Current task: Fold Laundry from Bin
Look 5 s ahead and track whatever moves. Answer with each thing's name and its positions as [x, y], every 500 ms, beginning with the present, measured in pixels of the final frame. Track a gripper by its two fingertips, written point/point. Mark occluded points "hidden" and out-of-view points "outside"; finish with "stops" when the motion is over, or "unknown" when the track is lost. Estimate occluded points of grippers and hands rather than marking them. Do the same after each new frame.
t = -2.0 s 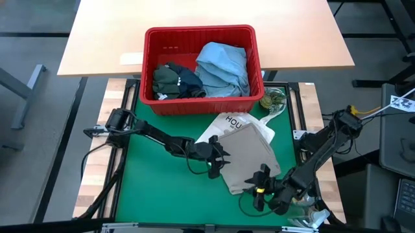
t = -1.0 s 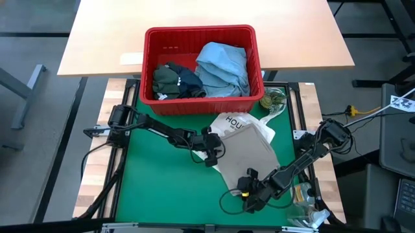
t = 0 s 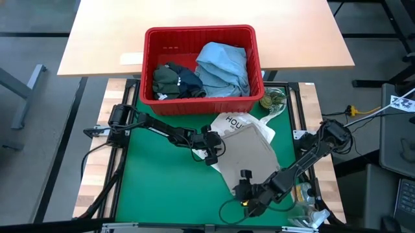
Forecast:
robot's left gripper: [220, 143]/[221, 149] [220, 143]/[221, 149] [222, 139]/[223, 145] [219, 136]/[220, 142] [212, 132]/[213, 139] [203, 130]/[203, 137] [192, 133]/[192, 141] [192, 135]/[192, 142] [192, 129]/[193, 136] [191, 125]/[193, 133] [191, 118]/[193, 126]
robot's right gripper: [234, 199]/[233, 190] [239, 206]/[238, 198] [244, 192]/[243, 184] [250, 177]/[251, 170] [249, 181]/[249, 173] [239, 184]/[239, 176] [216, 146]/[218, 138] [216, 93]/[220, 86] [226, 70]/[231, 65] [227, 67]/[231, 63] [224, 66]/[228, 62]

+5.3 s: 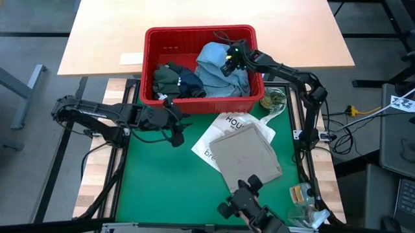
light blue jeans: [223, 70] [223, 71] [223, 71] [223, 71] [223, 69] [221, 65] [215, 56] [233, 61] [251, 61] [250, 64] [250, 64]
robot's left gripper: [191, 117]/[193, 124] [191, 117]/[193, 124] [191, 117]/[193, 124] [191, 116]/[193, 124] [191, 117]/[193, 124] [191, 117]/[193, 124] [191, 116]/[193, 123] [191, 110]/[193, 117] [193, 100]/[196, 107] [200, 93]/[204, 103] [212, 85]/[217, 94]
robot's right gripper: [227, 63]/[232, 59] [226, 66]/[231, 63] [227, 67]/[229, 66] [227, 65]/[228, 65] [228, 59]/[228, 58] [231, 48]/[231, 48] [231, 32]/[231, 32] [250, 25]/[250, 25] [283, 24]/[283, 24] [275, 28]/[275, 28] [274, 29]/[274, 29]

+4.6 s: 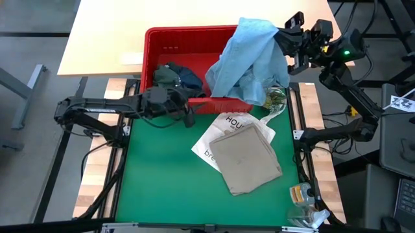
light blue jeans: [250, 64] [250, 64] [250, 68] [250, 74] [251, 79] [237, 79] [226, 79] [225, 81] [225, 84] [226, 88] [226, 89]
robot's left gripper: [203, 91]/[207, 102] [214, 85]/[219, 94] [221, 91]/[222, 94] [203, 85]/[203, 86] [178, 75]/[178, 75] [178, 78]/[178, 78] [172, 72]/[173, 72] [169, 75]/[169, 76] stops
robot's right gripper: [274, 28]/[274, 28] [274, 29]/[274, 29] [275, 25]/[275, 25] [305, 26]/[305, 26] [283, 2]/[283, 2] [248, 18]/[248, 18] [236, 26]/[236, 26] [230, 32]/[230, 32] [229, 32]/[231, 31] [237, 34]/[243, 29] [255, 56]/[260, 50]

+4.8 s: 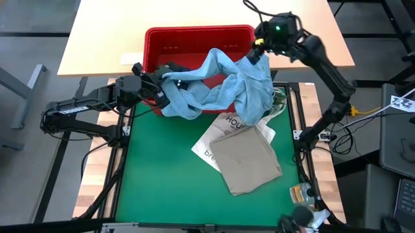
robot's left gripper: [168, 75]/[168, 76] [168, 75]/[168, 76] [168, 75]/[168, 76] [168, 75]/[168, 76] [168, 75]/[168, 76] [168, 76]/[168, 76] [168, 76]/[168, 76] [168, 75]/[168, 76] [164, 64]/[169, 69] [191, 94]/[193, 101] [203, 94]/[205, 105]
robot's right gripper: [249, 43]/[254, 37] [252, 84]/[255, 78] [250, 122]/[251, 115] [264, 121]/[269, 116] [253, 130]/[258, 125] [246, 125]/[251, 120] [238, 125]/[243, 120] [239, 121]/[242, 118] [250, 105]/[250, 105] [258, 95]/[258, 94] [257, 96]/[257, 96]

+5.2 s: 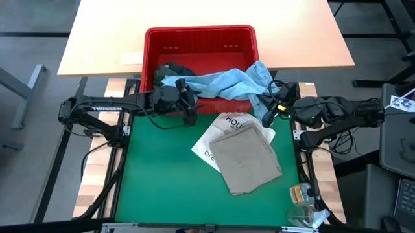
robot's left gripper: [203, 93]/[205, 105] [195, 78]/[200, 87] [186, 53]/[190, 58] [205, 79]/[206, 86] [219, 99]/[220, 108] [217, 93]/[221, 102] [217, 91]/[222, 100] [217, 99]/[222, 109] [216, 94]/[222, 103] [216, 88]/[222, 95] [222, 92]/[225, 97]

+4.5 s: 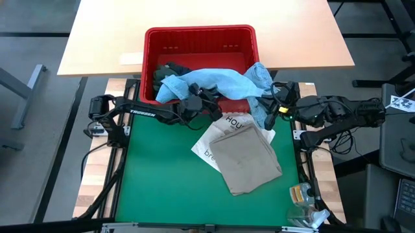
light blue jeans: [222, 87] [222, 87] [222, 87] [222, 87] [224, 87] [228, 94] [226, 106] [218, 120] [213, 130] stops
folded beige cloth: [246, 158] [246, 158] [246, 158] [246, 158] [246, 158] [246, 158] [245, 161] [244, 167] [243, 171] stops
robot's left gripper: [216, 88]/[222, 95] [222, 92]/[225, 97] [221, 85]/[227, 94] [221, 82]/[225, 86] [225, 90]/[225, 90] [208, 96]/[208, 96] [196, 135]/[196, 135] [185, 164]/[185, 164] [187, 183]/[187, 183] [188, 188]/[188, 188] [187, 189]/[187, 189]
robot's right gripper: [256, 99]/[256, 99] [256, 99]/[256, 99] [256, 99]/[256, 99] [256, 99]/[256, 99] [257, 99]/[257, 99] [266, 105]/[266, 105] [253, 141]/[253, 141] [249, 169]/[249, 169] [252, 181]/[252, 181] [251, 184]/[251, 184] [266, 180]/[265, 174]

